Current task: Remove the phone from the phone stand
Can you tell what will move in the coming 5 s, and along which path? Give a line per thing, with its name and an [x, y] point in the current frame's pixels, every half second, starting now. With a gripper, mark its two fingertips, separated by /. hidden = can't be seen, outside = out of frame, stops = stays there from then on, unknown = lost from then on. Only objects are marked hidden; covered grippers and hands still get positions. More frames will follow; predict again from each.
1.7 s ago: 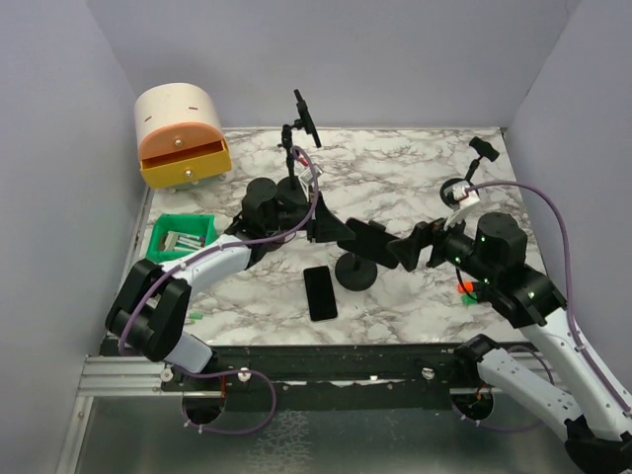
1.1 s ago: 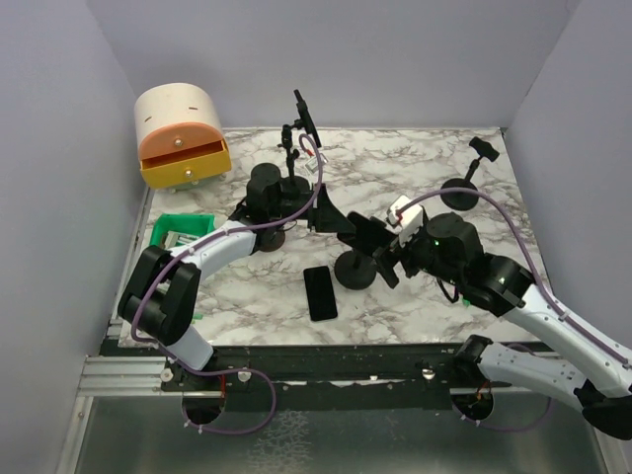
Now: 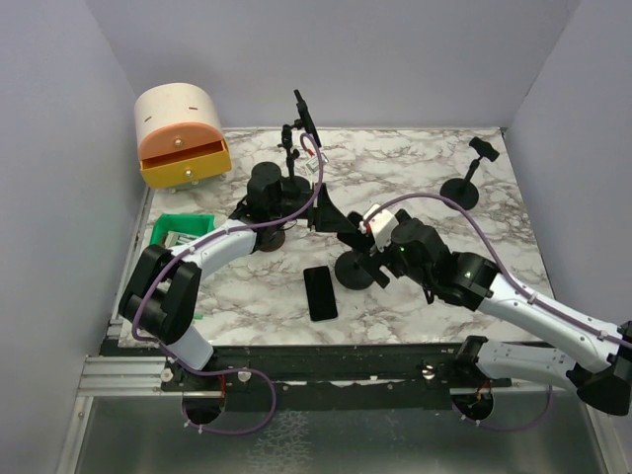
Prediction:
black phone with purple edge: [363, 238] [364, 241] [370, 234] [375, 229] [378, 226] [377, 227] [379, 229] [382, 229] [383, 232] [382, 238] [385, 246]
black round-base phone stand: [357, 258] [357, 259] [360, 257] [362, 255] [364, 253] [365, 254] [366, 255] [367, 255] [369, 257] [371, 261] [371, 263]
robot's left gripper: [356, 228]/[356, 228] [353, 224]/[355, 227] [329, 218]/[337, 227] [299, 213]/[313, 220] [321, 233]/[332, 241] [344, 257]/[347, 258] [352, 263]/[353, 264] [357, 265]/[357, 265] stops
robot's right gripper: [370, 263]/[396, 234] [371, 264]/[393, 243] [369, 261]/[395, 245] [369, 251]/[398, 243] [366, 250]/[395, 243] [363, 252]/[391, 246] [363, 253]/[390, 249] [360, 252]/[387, 250] [365, 257]/[394, 255] [363, 256]/[396, 252] [378, 229]/[413, 223]

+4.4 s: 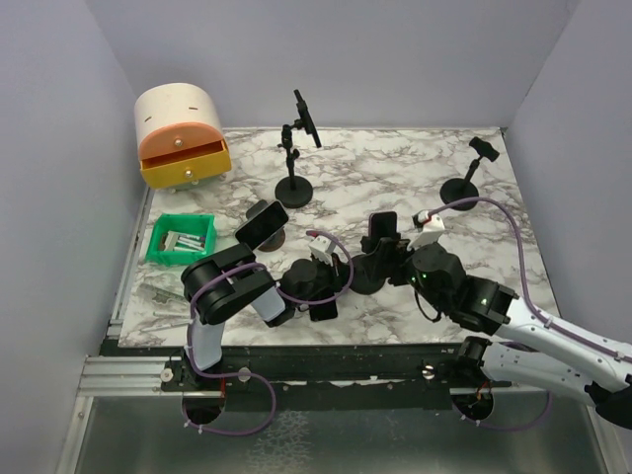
black phone with purple edge: [382, 236] [383, 242] [386, 246] [388, 247] [387, 248] [380, 247] [380, 247] [385, 247] stops
robot's left gripper: [355, 267]/[355, 267] [355, 267]/[355, 267] [356, 268]/[356, 268] [355, 270]/[355, 270] [355, 271]/[355, 271] [355, 271]/[355, 271] [355, 271]/[355, 271] [355, 271]/[355, 271] [353, 272]/[353, 272] [352, 268]/[360, 273] [334, 257]/[345, 267]
robot's right gripper: [362, 257]/[395, 254] [375, 240]/[408, 236] [370, 228]/[408, 212] [394, 211]/[422, 203] [390, 210]/[405, 207] [391, 240]/[401, 238] [392, 241]/[404, 240] [405, 235]/[425, 235] [401, 230]/[424, 229] [404, 229]/[427, 228] [405, 227]/[432, 224]

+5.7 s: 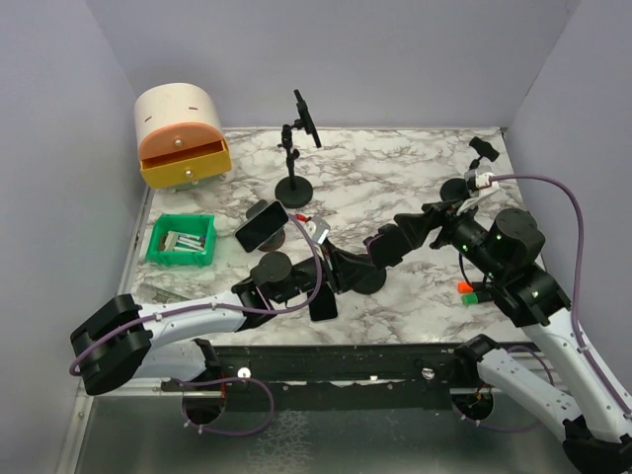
black phone with purple edge: [391, 244] [390, 246] [390, 246] [391, 246] [393, 247] [388, 246] [383, 244] [381, 242] stops
robot's left gripper: [371, 262]/[376, 267] [366, 258]/[377, 268] [373, 255]/[378, 259] [376, 260]/[376, 260] [373, 254]/[373, 254] [366, 239]/[366, 239] [367, 233]/[367, 233] stops
robot's right gripper: [396, 215]/[421, 205] [396, 216]/[420, 203] [391, 218]/[416, 204] [393, 204]/[418, 195] [399, 211]/[420, 206] [399, 220]/[418, 216] [397, 220]/[428, 210] [384, 254]/[405, 221] [367, 258]/[383, 219] [359, 259]/[372, 220] [357, 254]/[372, 216]

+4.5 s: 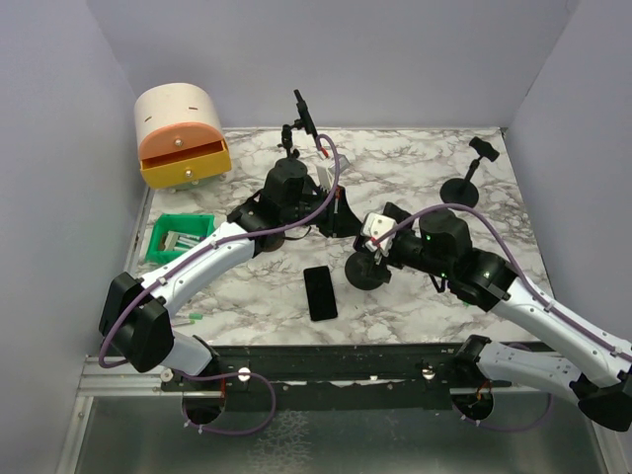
robot's left gripper: [366, 229]/[366, 229] [366, 229]/[366, 229] [366, 229]/[366, 229] [357, 211]/[368, 219] [301, 208]/[319, 214] [314, 224]/[329, 233] [349, 236]/[360, 248] [358, 236]/[365, 243] [360, 235]/[363, 238] [355, 236]/[357, 238] [352, 236]/[353, 237]
robot's right gripper: [359, 259]/[373, 220] [357, 255]/[371, 216] [358, 248]/[370, 219] [358, 248]/[370, 219] [351, 241]/[371, 217] [352, 225]/[379, 214] [355, 219]/[383, 214] stops

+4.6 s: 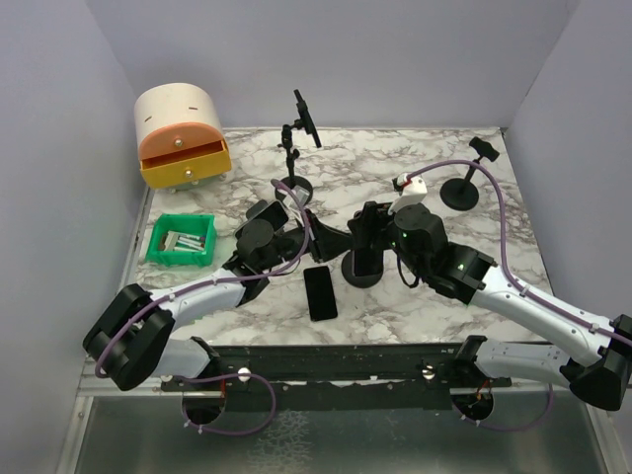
robot's left gripper: [354, 236]/[356, 238] [351, 236]/[353, 238] [349, 237]/[351, 239] [351, 239]/[353, 241] [348, 235]/[352, 239] [356, 236]/[365, 247] [360, 233]/[368, 241] [363, 236]/[367, 240] stops

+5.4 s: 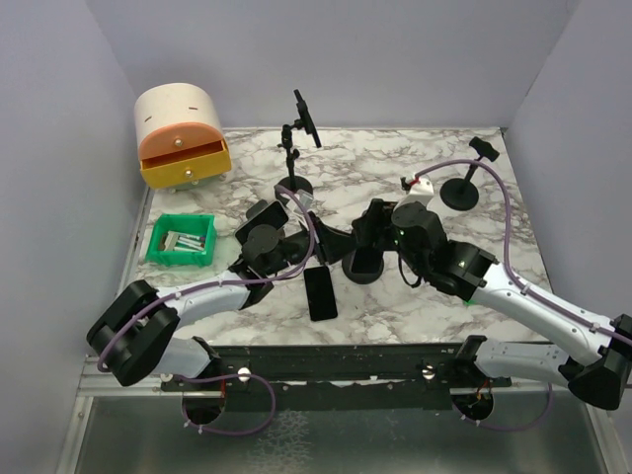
robot's left gripper: [357, 236]/[360, 239] [356, 235]/[358, 237] [360, 234]/[362, 236] [367, 234]/[369, 235] [369, 233]/[370, 234] [356, 223]/[366, 231] [354, 223]/[372, 243] [349, 228]/[370, 246] [359, 227]/[371, 237] [367, 232]/[367, 232] [366, 231]/[366, 231]
robot's right gripper: [359, 221]/[386, 222] [361, 221]/[387, 225] [366, 222]/[390, 226] [371, 223]/[395, 227] [373, 222]/[398, 227] [369, 228]/[394, 232] [370, 224]/[397, 228] [369, 222]/[395, 227] stops

